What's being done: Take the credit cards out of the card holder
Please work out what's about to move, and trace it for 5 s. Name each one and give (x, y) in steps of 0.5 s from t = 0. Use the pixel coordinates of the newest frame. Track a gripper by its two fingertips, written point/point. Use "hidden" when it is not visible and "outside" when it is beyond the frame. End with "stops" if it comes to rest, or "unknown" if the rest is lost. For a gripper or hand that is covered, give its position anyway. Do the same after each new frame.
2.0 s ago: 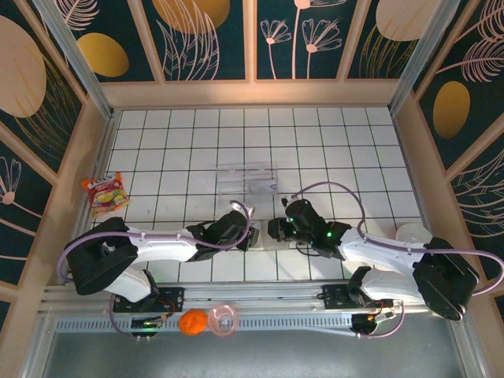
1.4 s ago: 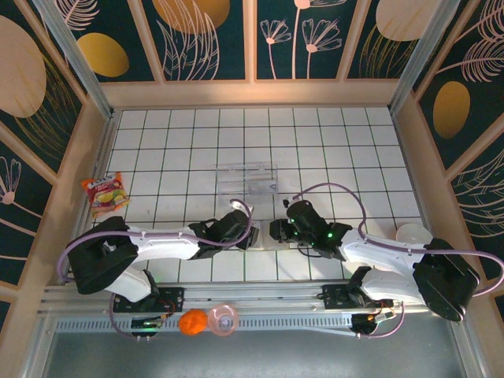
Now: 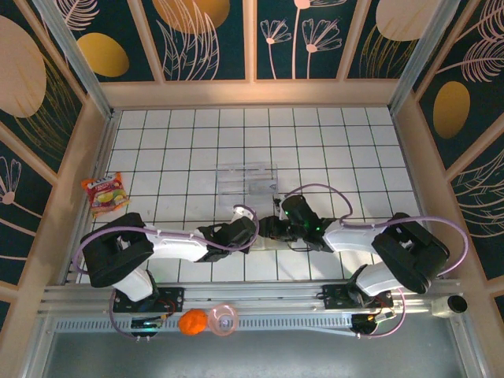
robot's right gripper: (254, 225)/(262, 226) (252, 222)/(261, 225) (259, 220)/(261, 221) (259, 230)/(259, 230) (257, 232)/(258, 232) (256, 232)/(256, 232) (265, 229)/(268, 229) (261, 226)/(266, 226) (264, 229)/(270, 229) stops

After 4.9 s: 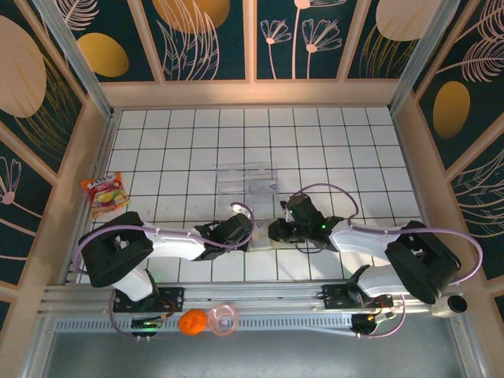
robot's right gripper: (267, 229)/(269, 229) (263, 228)/(267, 228) (262, 231)/(266, 231) (262, 228)/(266, 229) (262, 231)/(266, 231) (261, 234)/(264, 234) (261, 233)/(265, 234) (260, 233)/(265, 233) (262, 233)/(262, 233) (269, 231)/(270, 231) (258, 224)/(262, 224)

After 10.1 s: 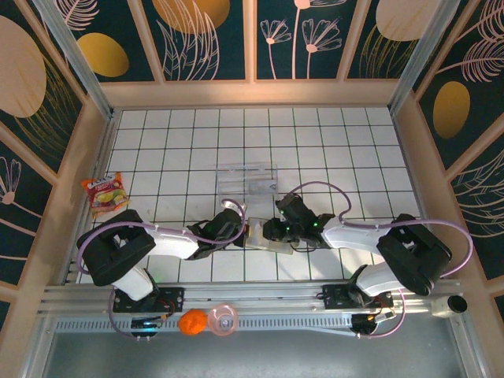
white credit card: (258, 233) (259, 234) (262, 235) (262, 235) (262, 235) (262, 235) (263, 235) (266, 232) (265, 220) (259, 217) (259, 200)
robot's left gripper: (248, 225)/(248, 225) (247, 226)/(248, 226) (248, 226)/(248, 226) (252, 227)/(253, 227) (260, 230)/(260, 230) (256, 232)/(257, 232) (258, 232)/(258, 232) (256, 232)/(257, 232) (251, 213)/(258, 216) (254, 214)/(256, 215) (257, 204)/(257, 204)
robot's right gripper: (262, 228)/(268, 228) (267, 226)/(273, 226) (269, 223)/(275, 223) (268, 224)/(274, 224) (267, 225)/(272, 224) (265, 228)/(271, 227) (266, 228)/(271, 228) (278, 216)/(278, 216) (272, 209)/(272, 209) (264, 209)/(264, 209) (269, 203)/(273, 202)

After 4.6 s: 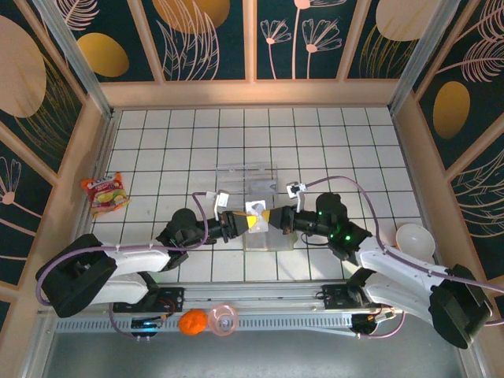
white credit card: (257, 217) (260, 194) (263, 172) hidden hidden hidden hidden (262, 187) stops
robot's left gripper: (255, 214)/(255, 215) (261, 189)/(261, 189) (264, 179)/(265, 179) (264, 182)/(264, 182) (262, 182)/(262, 182) (262, 182)/(262, 182) (262, 174)/(264, 180) (246, 134)/(262, 146) (206, 187)/(232, 192) (203, 203)/(217, 203) (226, 220)/(227, 220)
robot's right gripper: (263, 210)/(263, 210) (282, 201)/(286, 200) (300, 204)/(305, 204) (306, 203)/(311, 203) (305, 203)/(310, 204) (305, 203)/(310, 204) (304, 203)/(310, 204) (278, 225)/(288, 223) (243, 235)/(254, 229) (246, 233)/(249, 231) (250, 228)/(251, 228)

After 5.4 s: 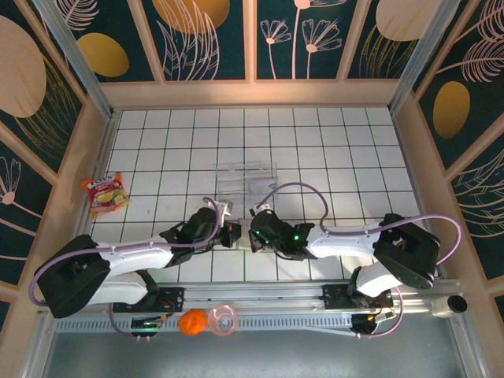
robot's left gripper: (242, 224)/(242, 224) (252, 228)/(253, 228) (262, 232)/(262, 232) (273, 241)/(274, 241) (246, 222)/(248, 223) (240, 233)/(240, 233) (239, 234)/(240, 234) (239, 234)/(239, 234) (239, 234)/(239, 234) (239, 234)/(239, 234) (237, 226)/(239, 226)
robot's right gripper: (249, 229)/(249, 229) (251, 226)/(262, 222) (277, 226)/(281, 225) (278, 225)/(281, 225) (259, 237)/(262, 236) (260, 237)/(264, 237) (246, 230)/(255, 228) (246, 230)/(254, 228) (244, 230)/(252, 229) (246, 230)/(255, 228) (245, 222)/(255, 220)

